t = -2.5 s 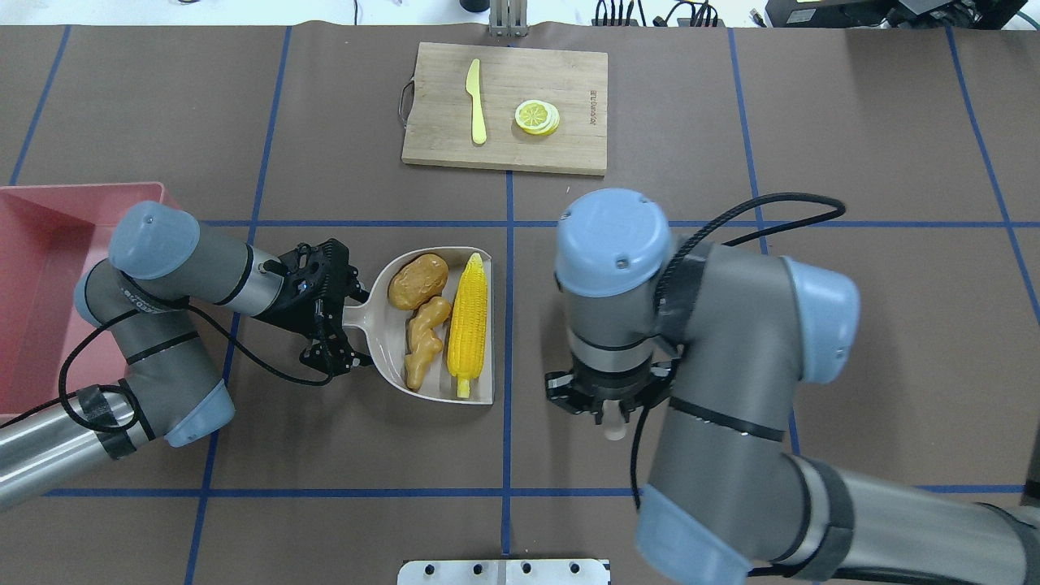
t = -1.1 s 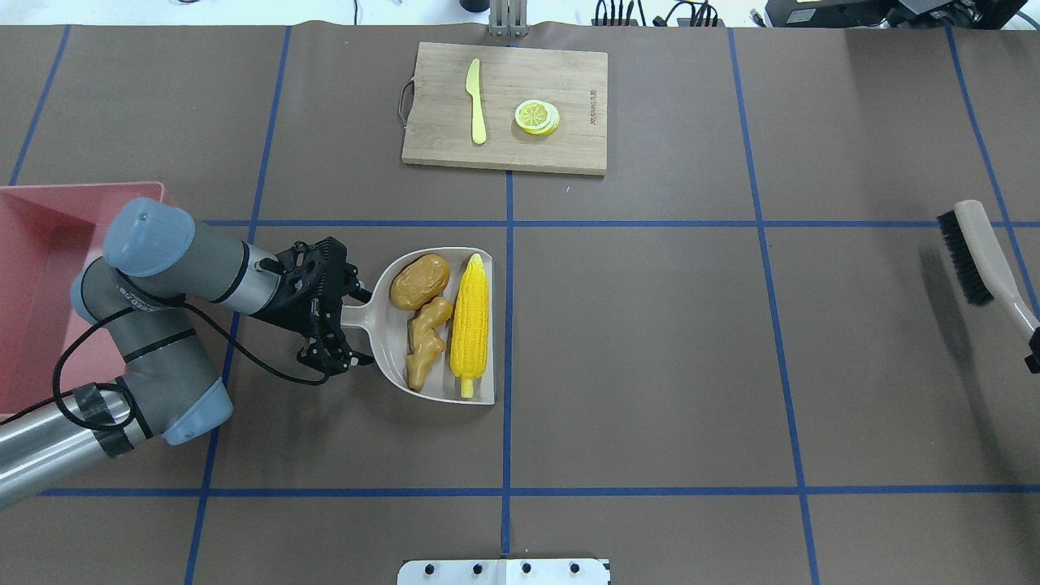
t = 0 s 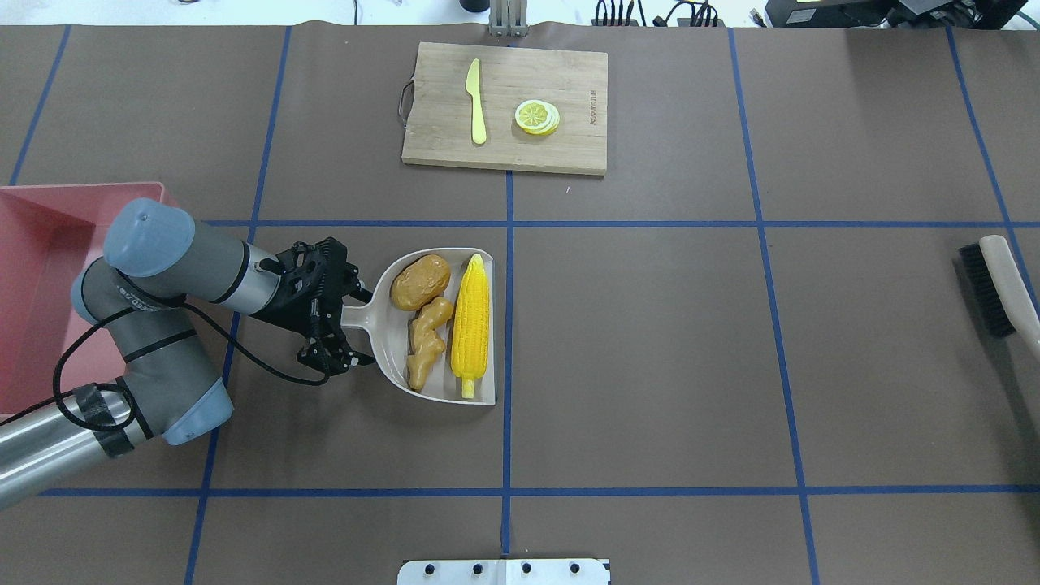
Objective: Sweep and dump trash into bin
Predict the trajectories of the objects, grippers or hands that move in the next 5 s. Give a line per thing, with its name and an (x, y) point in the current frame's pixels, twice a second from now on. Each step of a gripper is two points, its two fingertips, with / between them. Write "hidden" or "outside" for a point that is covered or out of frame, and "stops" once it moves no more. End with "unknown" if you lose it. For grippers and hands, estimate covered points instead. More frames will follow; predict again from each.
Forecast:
robot's left gripper: (376, 305)/(370, 361) (376, 304)/(369, 360) (375, 304)/(369, 359) (374, 302)/(367, 358) (373, 301)/(363, 357) (379, 298)/(371, 353) (378, 296)/(372, 351) (370, 284)/(365, 339) (362, 275)/(359, 330) stops
robot's right gripper: outside outside outside (1038, 389)/outside outside outside outside outside outside outside outside

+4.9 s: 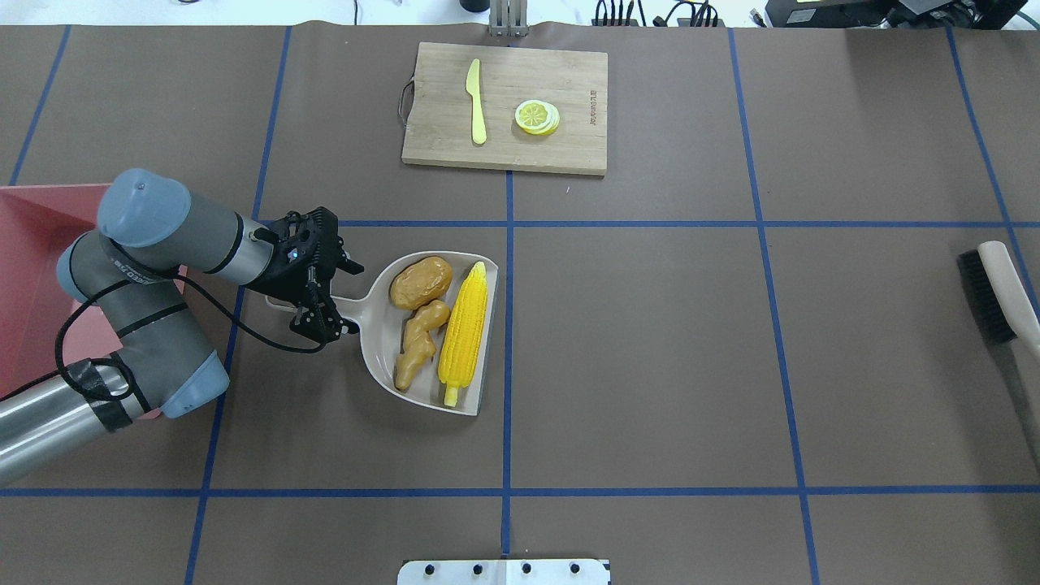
white dustpan: (419, 328) (419, 328) (419, 327) (418, 313) (417, 300) (417, 292) (419, 294) (419, 294) (419, 294) (419, 292) (413, 276)
yellow corn cob: (463, 332) (463, 332) (463, 330) (463, 314) (463, 298) (463, 290) (463, 294) (463, 294) (463, 294) (466, 287) (461, 268)
brown potato: (421, 283) (420, 283) (419, 282) (417, 270) (415, 258) (415, 251) (418, 252) (418, 252) (418, 252) (419, 250) (413, 235)
tan ginger root: (418, 343) (418, 343) (418, 342) (420, 329) (423, 317) (425, 310) (426, 312) (426, 312) (426, 312) (429, 309) (425, 295)
robot's left gripper: (361, 275)/(358, 329) (361, 276)/(358, 330) (361, 277)/(358, 330) (361, 276)/(358, 330) (366, 288)/(364, 321) (364, 304)/(364, 306) (362, 276)/(359, 328) (364, 273)/(360, 328) (364, 273)/(361, 328) (370, 292)/(370, 314) (371, 297)/(371, 297)

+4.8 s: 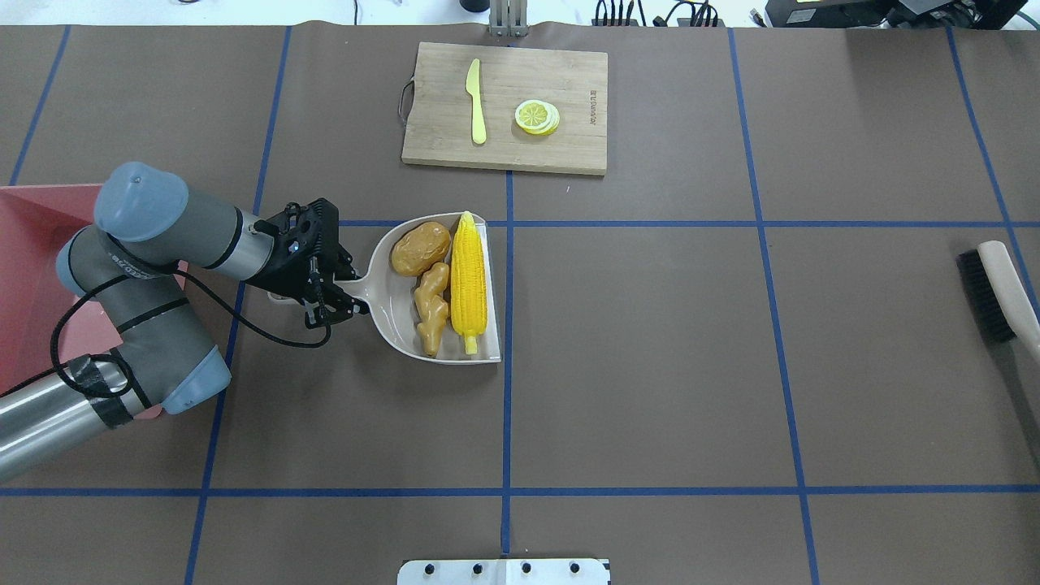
white dustpan: (419, 289) (406, 261) (392, 232) (352, 193) (216, 159) (95, 200) (0, 260) (0, 254) (0, 243) (0, 230) (0, 212)
yellow corn cob: (468, 281) (453, 253) (438, 224) (398, 183) (268, 146) (132, 191) (10, 257) (0, 251) (0, 240) hidden hidden
brown potato: (421, 249) (404, 219) (387, 190) (342, 151) (200, 121) hidden hidden hidden hidden hidden hidden
tan ginger root: (432, 307) (416, 281) (400, 255) (359, 218) (231, 184) hidden hidden hidden hidden hidden hidden
robot's left gripper: (370, 301)/(370, 301) (374, 293)/(374, 293) (371, 273)/(371, 273) (295, 216)/(295, 216) (164, 188)/(164, 188) outside outside outside outside outside outside

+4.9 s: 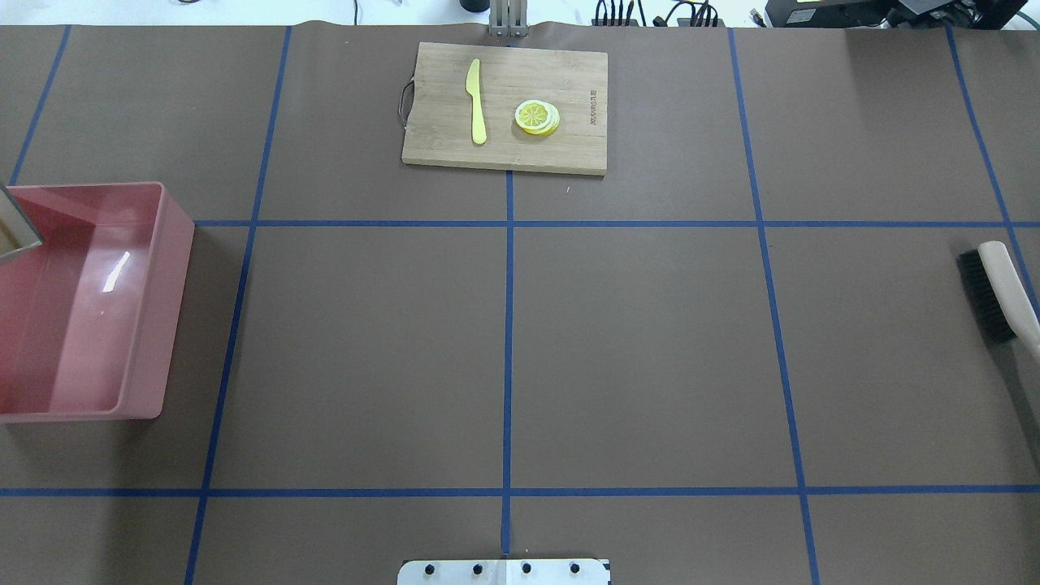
white dustpan: (0, 211) (0, 216) (0, 220) (0, 206) (0, 193) (0, 159) (28, 123) (136, 133) (310, 196) (420, 261) (441, 291)
brown potato: hidden hidden hidden hidden (52, 275) (62, 256) (67, 247) (67, 247) (67, 247) hidden (67, 247)
robot's left gripper: outside outside outside outside outside outside outside (85, 168)/(85, 168) (275, 217)/(275, 217) (368, 278)/(368, 278) (387, 301)/(387, 301)

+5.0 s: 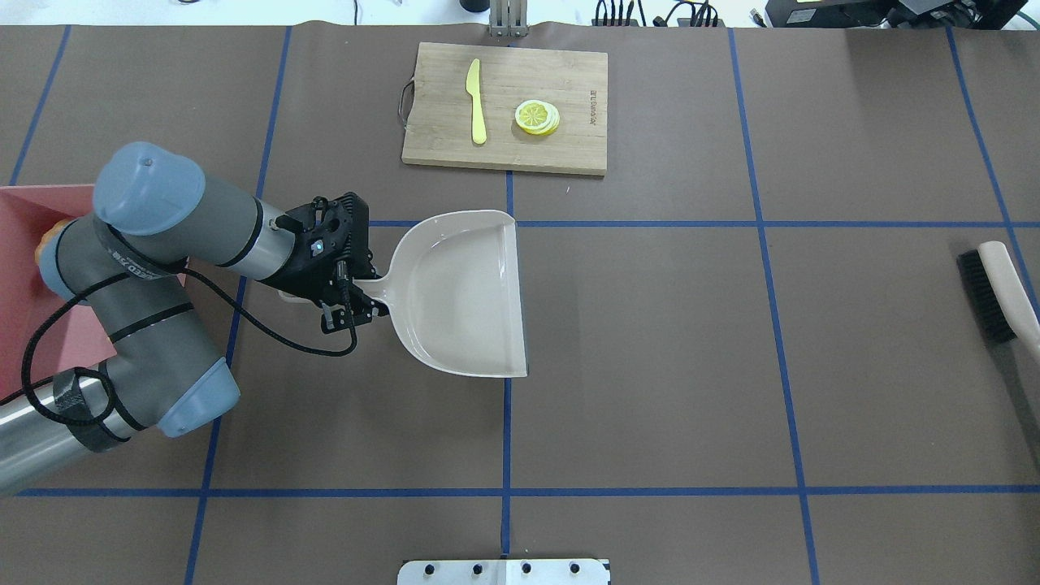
white dustpan: (442, 292) (421, 307) (413, 310) (418, 310) (423, 316) (428, 321) stops
robot's left gripper: (387, 301)/(387, 301) (369, 307)/(369, 307) (361, 310)/(361, 310) (366, 311)/(366, 311) (371, 317)/(371, 317) (376, 321)/(376, 321) (389, 297)/(379, 336) (384, 275)/(370, 334) (344, 233)/(337, 295) (254, 141)/(267, 200) (77, 58)/(117, 101)

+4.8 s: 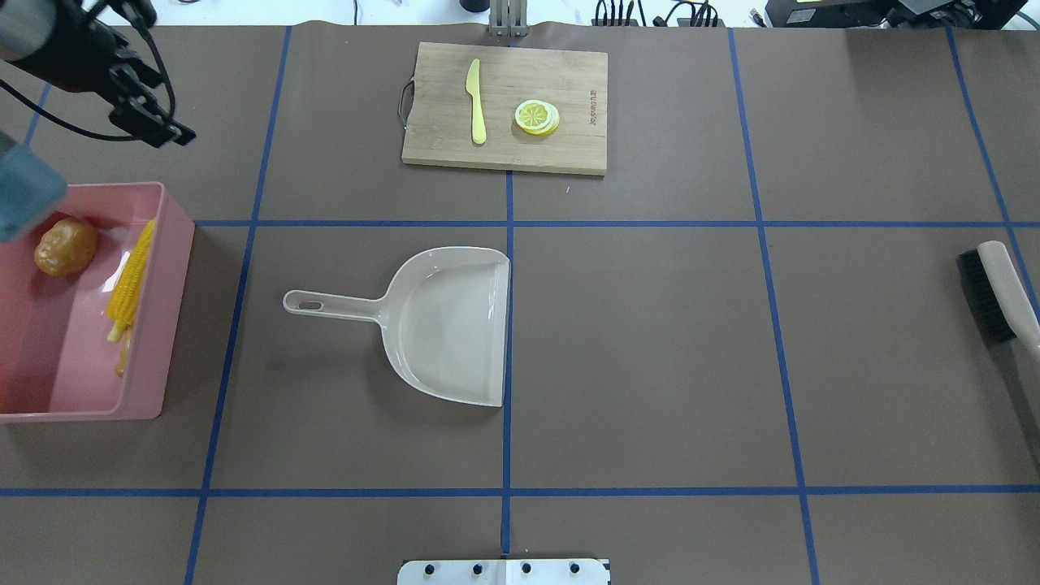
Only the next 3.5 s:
robot's left gripper: (165, 87)/(192, 139) outside/(34, 107) outside outside outside outside outside outside

